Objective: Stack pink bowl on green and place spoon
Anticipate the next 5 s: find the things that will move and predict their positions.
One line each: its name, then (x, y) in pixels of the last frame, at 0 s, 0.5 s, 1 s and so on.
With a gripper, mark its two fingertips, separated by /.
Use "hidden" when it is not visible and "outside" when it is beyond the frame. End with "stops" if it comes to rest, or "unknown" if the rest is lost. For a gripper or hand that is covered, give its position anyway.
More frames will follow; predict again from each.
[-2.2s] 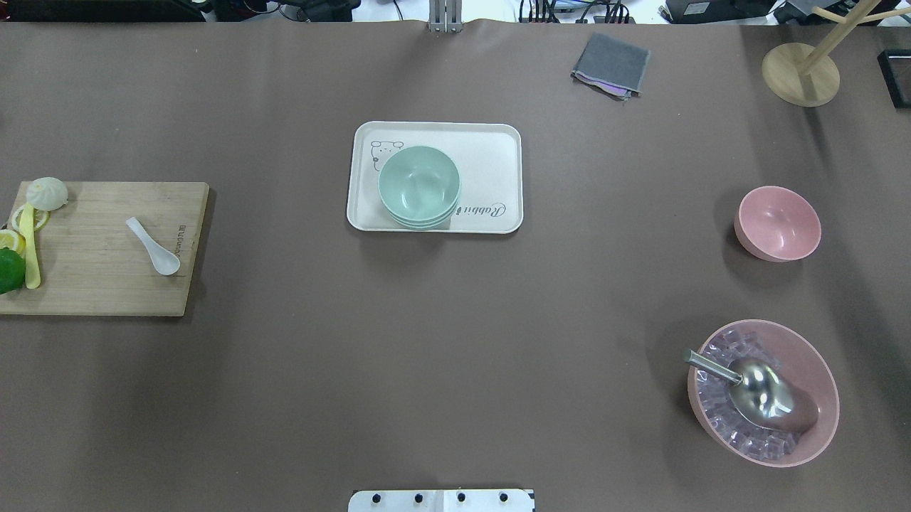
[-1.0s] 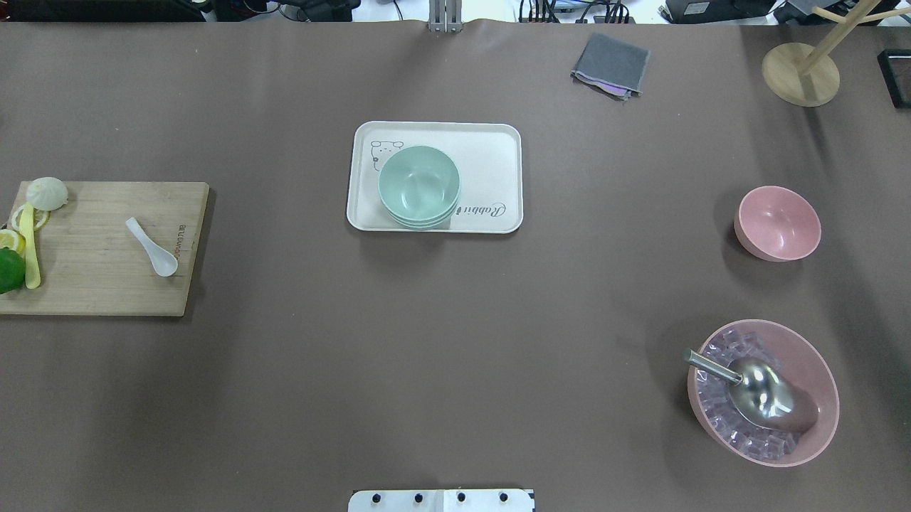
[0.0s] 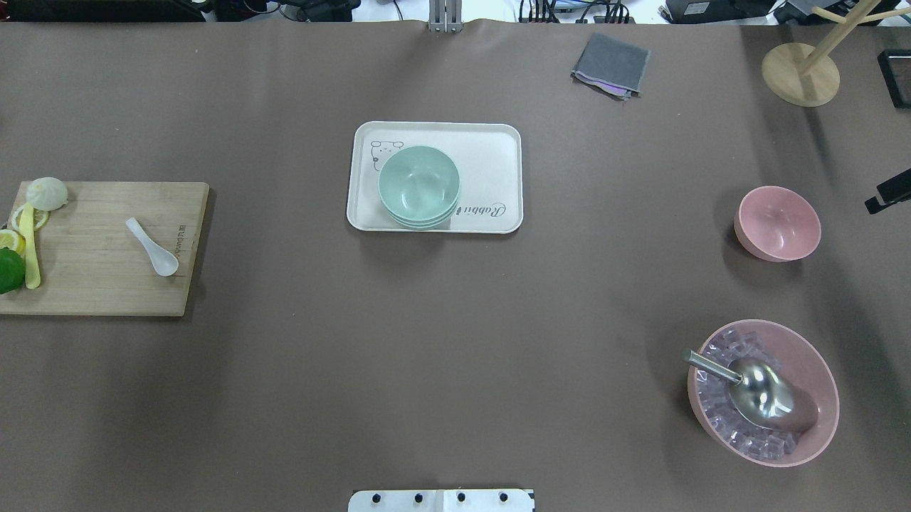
small pink bowl: (777, 223) (777, 223) (777, 223) (776, 221) (759, 206) (679, 171) (539, 135) (488, 147) (438, 159) (413, 165) (414, 166)
robot's left gripper: outside outside outside outside outside outside (49, 219)/(106, 202) (89, 222)/(145, 204) (98, 227)/(153, 210) (110, 235)/(162, 219) (121, 247)/(170, 231)
robot's right gripper: (870, 208)/outside (832, 219)/(879, 213) (804, 224)/(848, 220) (801, 225)/(828, 224) (787, 208)/(789, 208) (686, 159)/(688, 160) (557, 152)/(560, 153) (476, 174)/(478, 175) (453, 186)/(456, 187) stops

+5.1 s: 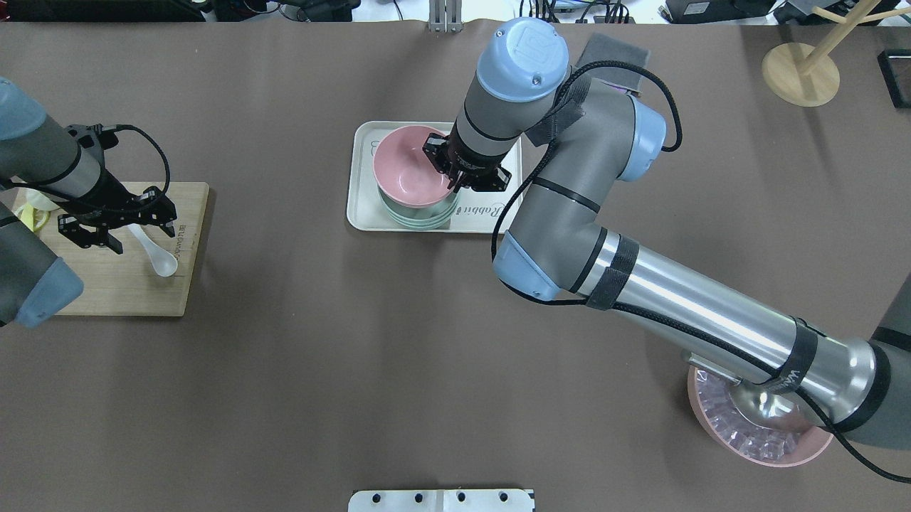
white ceramic spoon: (154, 250) (154, 250) (161, 250) (189, 240) (280, 201) (372, 178) (400, 175) stops
robot's left gripper: (121, 248)/(170, 232) (127, 251)/(170, 238) (148, 246)/(166, 239) (174, 232)/(178, 231) (272, 187)/(276, 185) (370, 166)/(374, 164) (380, 165)/(398, 155) (266, 158)/(317, 141) (64, 163)/(118, 170) outside outside
robot's right gripper: (453, 186)/(456, 187) (446, 175)/(462, 183) (433, 149)/(484, 176) (457, 130)/(508, 160) (561, 125)/(612, 150) (681, 133)/(733, 150) (745, 151)/(797, 160) (772, 152)/(824, 158) (835, 150)/(886, 148) (898, 161)/outside outside

